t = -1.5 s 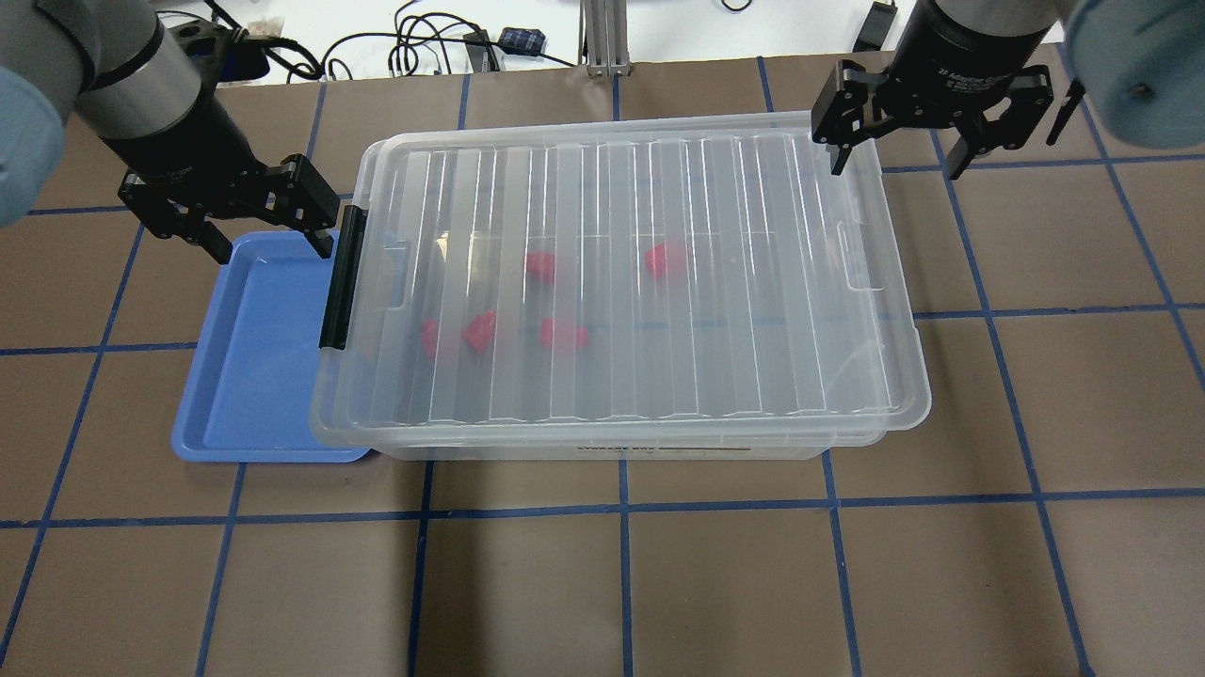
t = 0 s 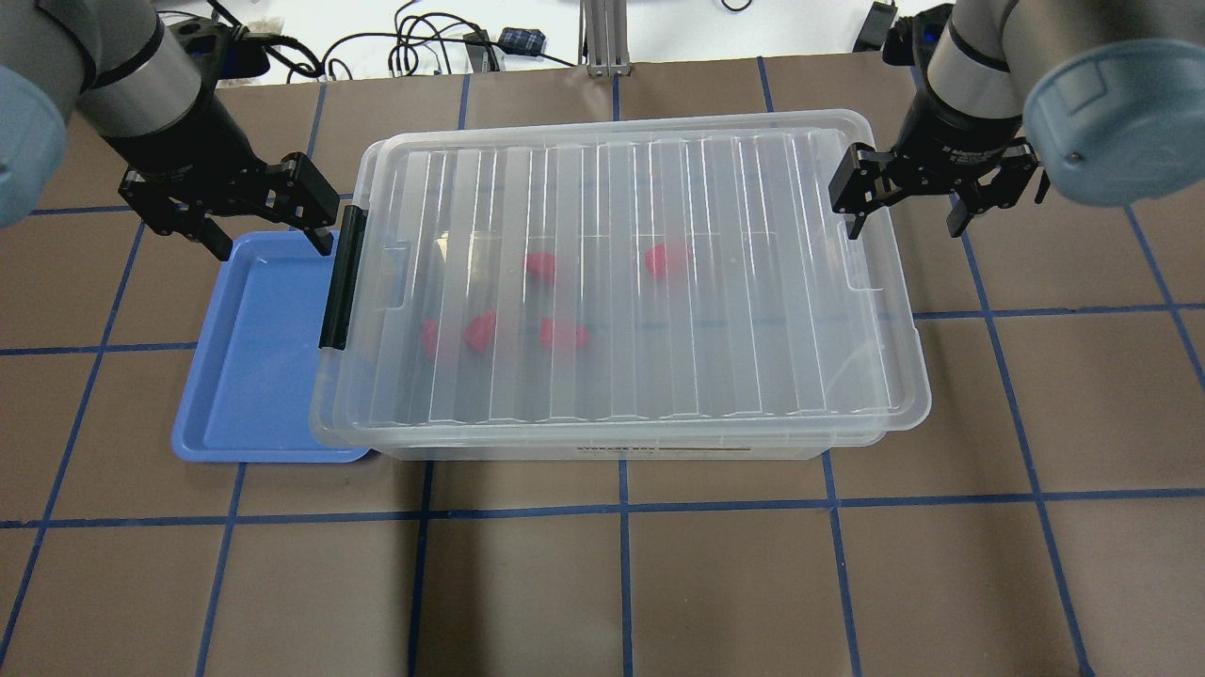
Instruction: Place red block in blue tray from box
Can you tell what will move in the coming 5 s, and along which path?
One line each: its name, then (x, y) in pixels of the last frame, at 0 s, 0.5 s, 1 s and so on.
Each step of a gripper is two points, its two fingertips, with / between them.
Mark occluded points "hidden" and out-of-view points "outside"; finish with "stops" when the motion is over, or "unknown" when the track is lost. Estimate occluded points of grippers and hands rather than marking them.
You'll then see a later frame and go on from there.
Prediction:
clear plastic box lid: (619, 275) (621, 275) (622, 275) (631, 274) (670, 271) (705, 269) (739, 269) (774, 269) (803, 271) (824, 271) (839, 271)
robot's left gripper: (234, 254)/(326, 248) (234, 245)/(325, 239) (237, 240)/(328, 234) (241, 247)/(331, 241) (245, 250)/(333, 245) (260, 250)/(342, 256) (279, 244)/(351, 265) (332, 246)/(395, 277) (363, 266)/(417, 303) (391, 274)/(438, 313) (410, 280)/(453, 320)
robot's right gripper: (853, 230)/(947, 229) (866, 263)/(950, 260) (871, 270)/(952, 265) (888, 267)/(970, 263) (919, 264)/(1001, 258) (955, 261)/(1036, 253) (989, 260)/(1070, 251) (1029, 261)/(1112, 252) (1060, 263)/(1145, 255) (1080, 265)/(1165, 258) (1098, 263)/(1184, 254)

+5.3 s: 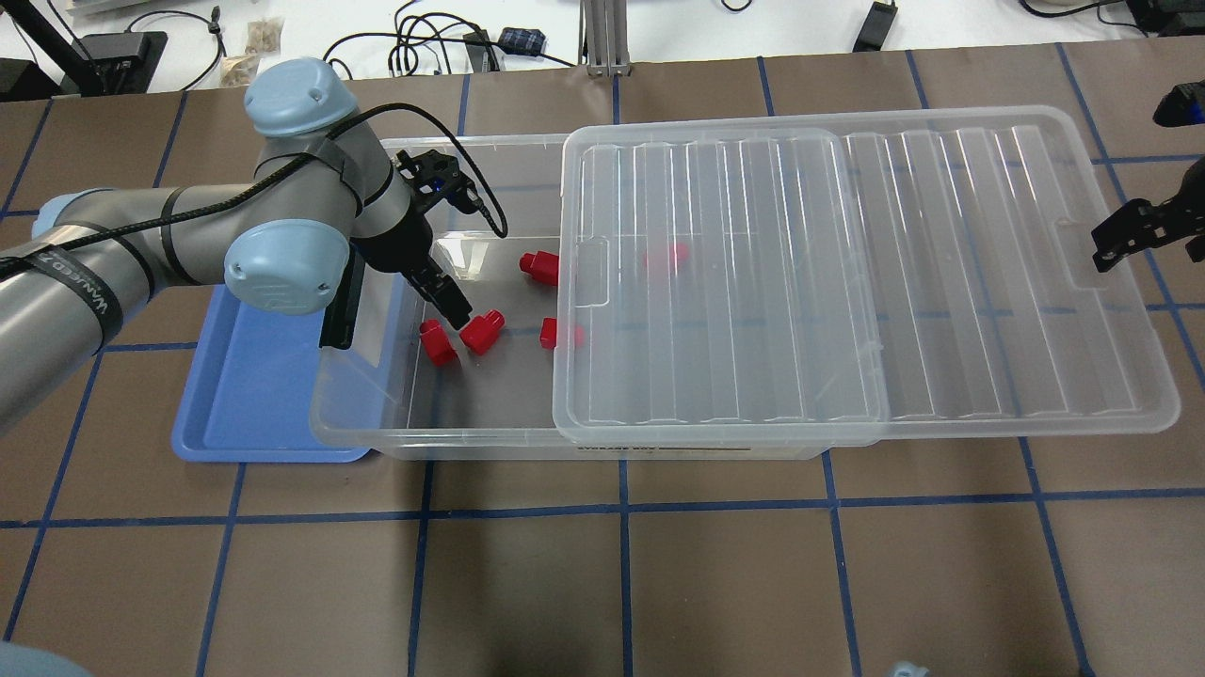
red block: (482, 331) (482, 331) (482, 331) (482, 331) (482, 331) (482, 331) (482, 330) (481, 321) (470, 293) (431, 253) (328, 218)
robot's left gripper: (421, 284)/(462, 324) (436, 296)/(476, 335) (445, 302)/(484, 342) (449, 307)/(487, 346) (454, 309)/(492, 347) (458, 313)/(494, 350) (475, 329)/(490, 345) (478, 324)/(489, 335) (468, 298)/(481, 311) (437, 254)/(453, 266) (336, 205)/(356, 215)
robot's right gripper: (1104, 263)/(1190, 254) (1104, 262)/(1191, 254) (1109, 251)/(1197, 243) (1156, 202)/outside (1143, 146)/outside (977, 140)/(1092, 141) (883, 173)/(994, 177) (872, 196)/(979, 201) stops

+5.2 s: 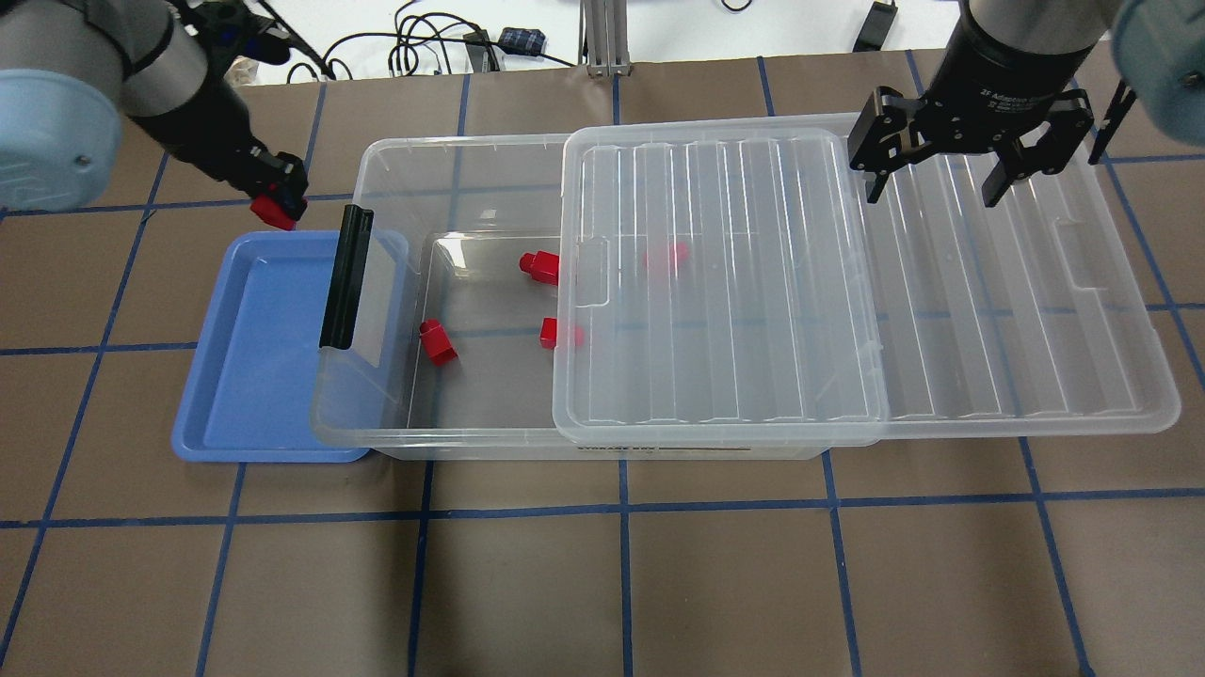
red block: (277, 209) (195, 250) (204, 298) (228, 314) (252, 330) stops
robot's left gripper: (281, 206)/(302, 213) (188, 260)/(209, 262) (204, 303)/(223, 302) (237, 324)/(254, 323) (253, 338)/(270, 336) (228, 331)/(280, 326) (178, 294)/(242, 291) (132, 240)/(211, 245) (202, 222)/(290, 227) (281, 253)/(367, 258) (272, 278)/(363, 286)

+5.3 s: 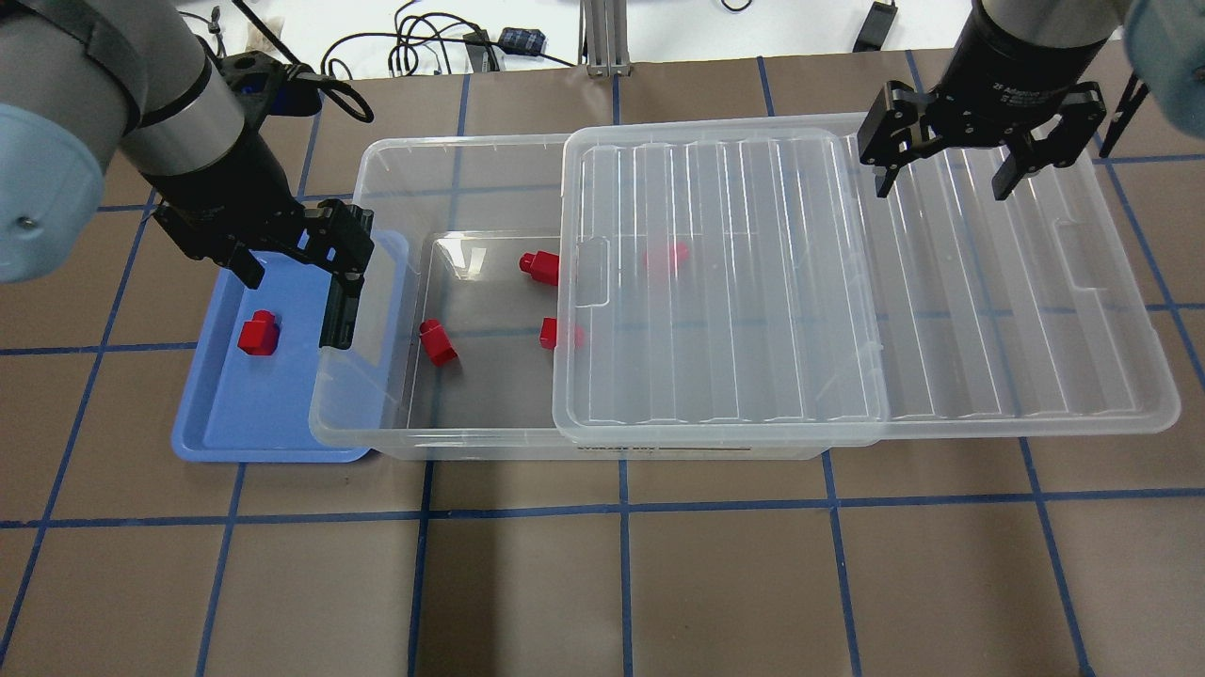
clear plastic box lid: (843, 271) (843, 271) (843, 271) (843, 271) (843, 271) (837, 271) (822, 269) (798, 267) (770, 268) (731, 269) (687, 270)
robot's left gripper: (265, 282)/(356, 289) (260, 282)/(352, 289) (260, 282)/(352, 288) (259, 282)/(351, 287) (259, 282)/(351, 288) (257, 281)/(349, 286) (257, 282)/(349, 287) (256, 282)/(347, 287) (253, 281)/(345, 286) (248, 275)/(342, 280) (236, 273)/(330, 277)
robot's right gripper: (885, 189)/(993, 192) (1038, 178)/(1145, 175) (1175, 206)/outside (1171, 234)/outside (1143, 252)/outside (1119, 248)/(1200, 247) (1095, 242)/(1176, 240) (1072, 240)/(1152, 238) (1039, 240)/(1119, 239) (997, 241)/(1078, 240) (955, 239)/(1035, 239)

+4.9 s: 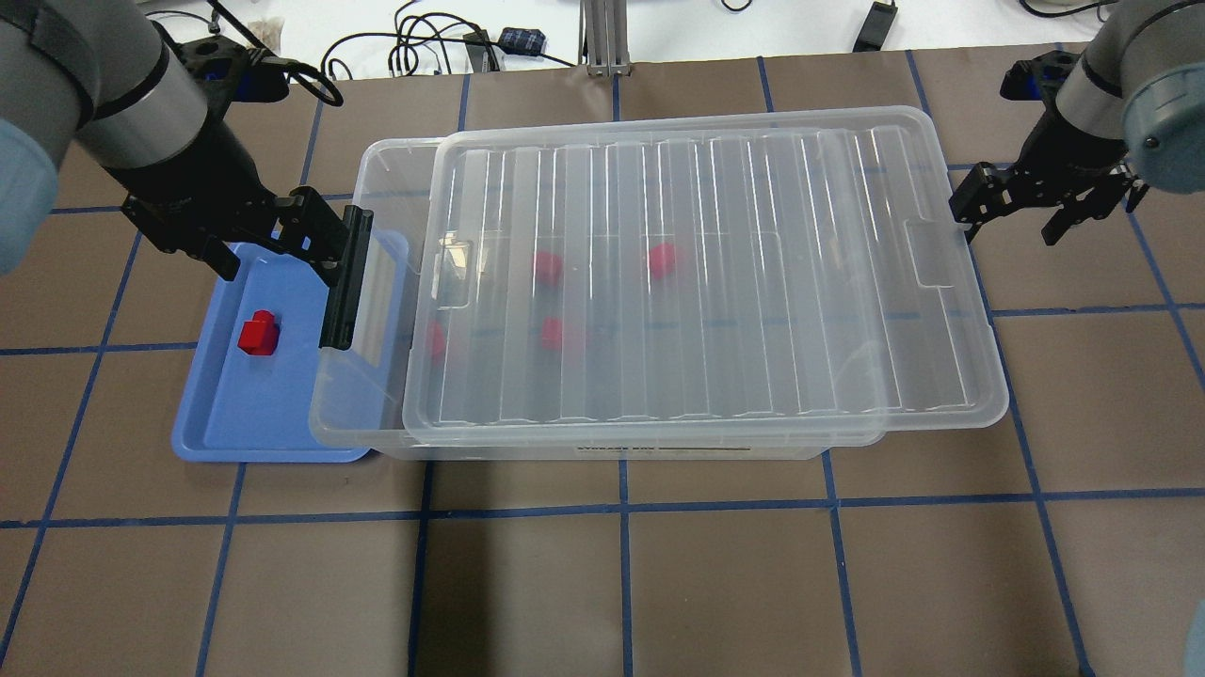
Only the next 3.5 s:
clear plastic box lid: (697, 269) (654, 273) (624, 276) stops
robot's right gripper: (965, 240)/(1045, 239) (924, 245)/(1005, 246) (898, 248)/(978, 251) (908, 222)/(991, 223) (926, 161)/(1023, 161) (846, 169)/(950, 170) (834, 196)/(938, 199) (835, 204)/(940, 207)

